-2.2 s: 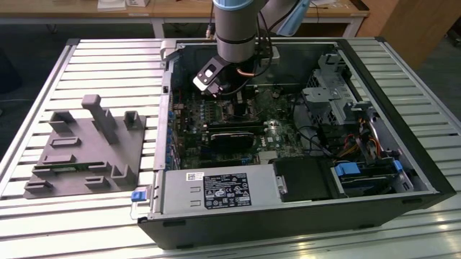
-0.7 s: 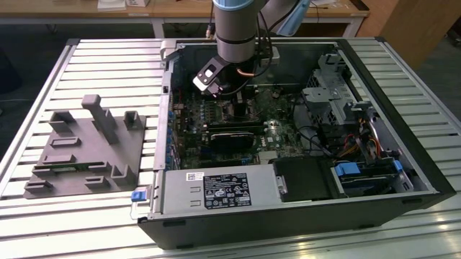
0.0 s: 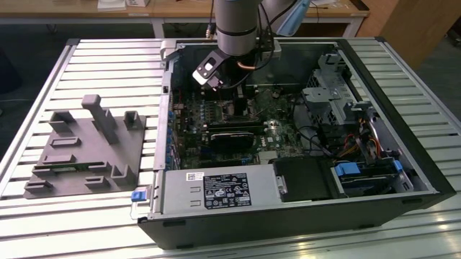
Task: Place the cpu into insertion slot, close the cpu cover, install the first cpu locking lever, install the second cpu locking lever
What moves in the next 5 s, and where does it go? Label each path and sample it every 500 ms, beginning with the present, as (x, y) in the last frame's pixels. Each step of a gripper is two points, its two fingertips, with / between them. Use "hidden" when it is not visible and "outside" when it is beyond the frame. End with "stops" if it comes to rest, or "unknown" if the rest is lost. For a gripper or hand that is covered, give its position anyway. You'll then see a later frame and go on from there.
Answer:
gripper: (239, 118)/(236, 103) (239, 118)/(236, 103) (239, 117)/(236, 104) (238, 115)/(237, 107) (238, 112)/(237, 110) stops

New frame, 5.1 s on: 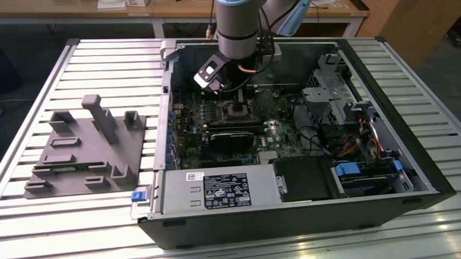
gripper: (238, 112)/(238, 112) (238, 110)/(238, 110) (239, 107)/(239, 107) (240, 104)/(240, 103) (240, 103)/(240, 103) (240, 103)/(240, 103) (240, 103)/(240, 102) (241, 101)/(240, 101) (241, 99)/(241, 99) stops

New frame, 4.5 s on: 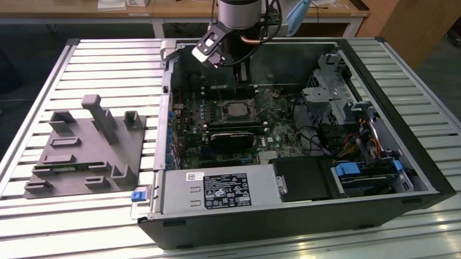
gripper: (241, 97)/(241, 97) (241, 95)/(241, 95) (241, 95)/(241, 95) (243, 95)/(242, 95) (244, 95)/(244, 95) (247, 95)/(247, 95) (251, 95)/(251, 95) (254, 95)/(254, 95) (256, 95)/(256, 94) (259, 94)/(259, 94) (262, 94)/(262, 94)

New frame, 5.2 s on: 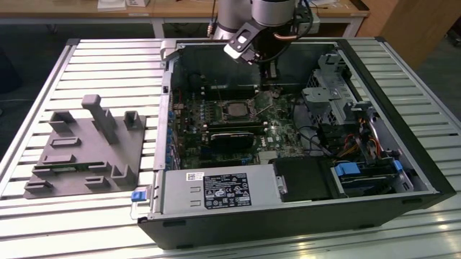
gripper: (263, 94)/(263, 94) (267, 94)/(267, 94) (270, 94)/(270, 94) (273, 94)/(273, 94) (277, 94)/(277, 93) (281, 93)/(281, 93) (285, 93)/(285, 93) (285, 93)/(285, 93) (284, 95)/(284, 95) (282, 97)/(282, 97) (281, 99)/(281, 99)

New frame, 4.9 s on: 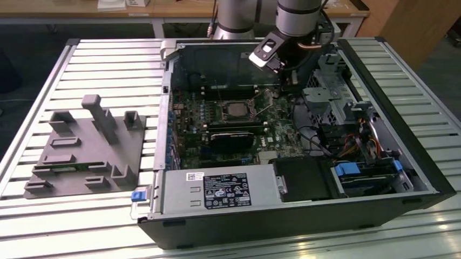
metal CPU socket cover: (263, 101) (263, 101) (263, 101) (263, 101) (263, 101) (261, 100) (260, 99) (259, 99) (256, 99) (252, 99) (249, 101)
gripper: (281, 99)/(281, 99) (280, 100)/(280, 100) (279, 101)/(279, 101) (278, 102)/(278, 101) (276, 102)/(275, 102) (271, 102)/(271, 102) (268, 102)/(268, 102) (268, 102)/(268, 102) (264, 103)/(264, 102) (258, 103)/(258, 103) (254, 103)/(254, 103)

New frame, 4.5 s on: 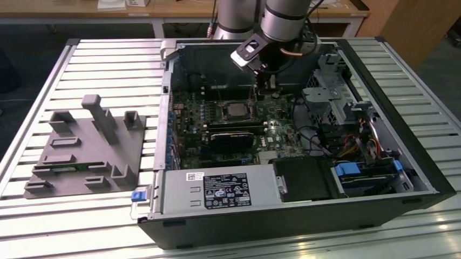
metal CPU socket cover: (252, 99) (249, 101) (245, 104) (242, 106) (238, 109) stops
gripper: (258, 103)/(258, 103) (254, 103)/(254, 103) (252, 103)/(252, 103) (251, 104)/(251, 104) (250, 105)/(250, 105) (251, 105)/(251, 105) (251, 106)/(251, 106) (250, 107)/(250, 107) (247, 108)/(247, 107) (242, 108)/(242, 108) (240, 109)/(239, 109)

